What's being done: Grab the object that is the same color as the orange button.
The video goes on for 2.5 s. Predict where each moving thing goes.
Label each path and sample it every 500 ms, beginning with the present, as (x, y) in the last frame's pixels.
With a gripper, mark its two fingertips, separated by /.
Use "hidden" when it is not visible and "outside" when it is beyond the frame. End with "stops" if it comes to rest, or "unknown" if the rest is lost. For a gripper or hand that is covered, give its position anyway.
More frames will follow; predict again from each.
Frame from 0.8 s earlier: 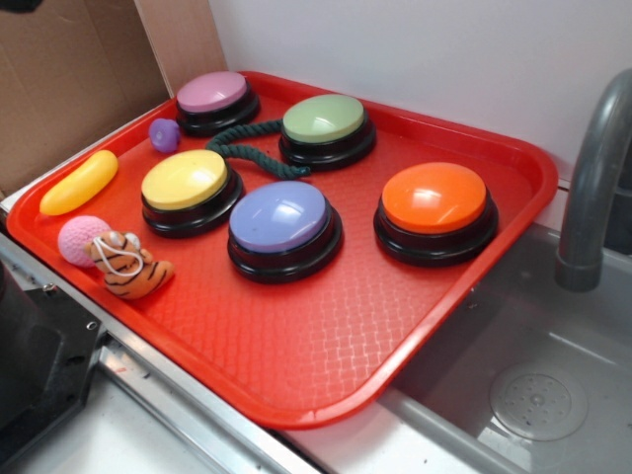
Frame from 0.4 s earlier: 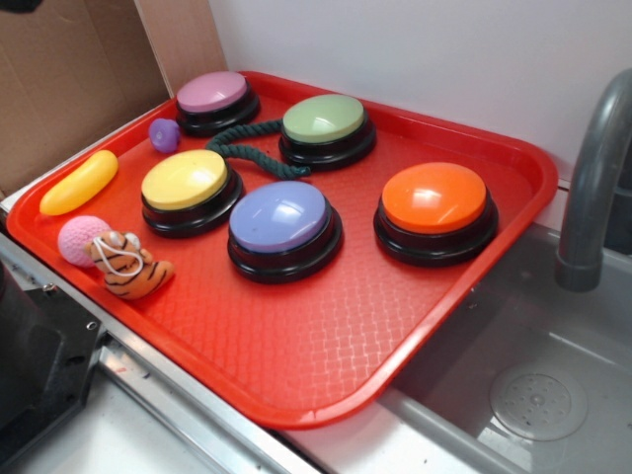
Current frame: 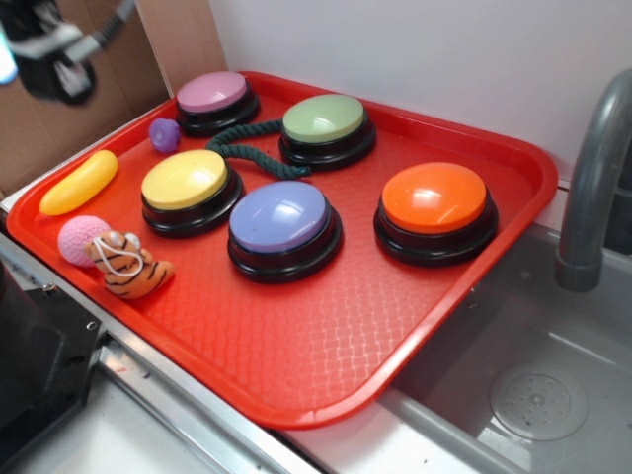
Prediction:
orange toy tiger: (129, 268) (129, 268) (129, 269) (130, 270) (130, 270) (124, 212)
robot's right gripper: (15, 77)/(76, 94) (58, 186)/(132, 199) (83, 240)/(159, 248) (112, 253)/(160, 257) (116, 255)/(152, 258) (117, 161)/(151, 166)

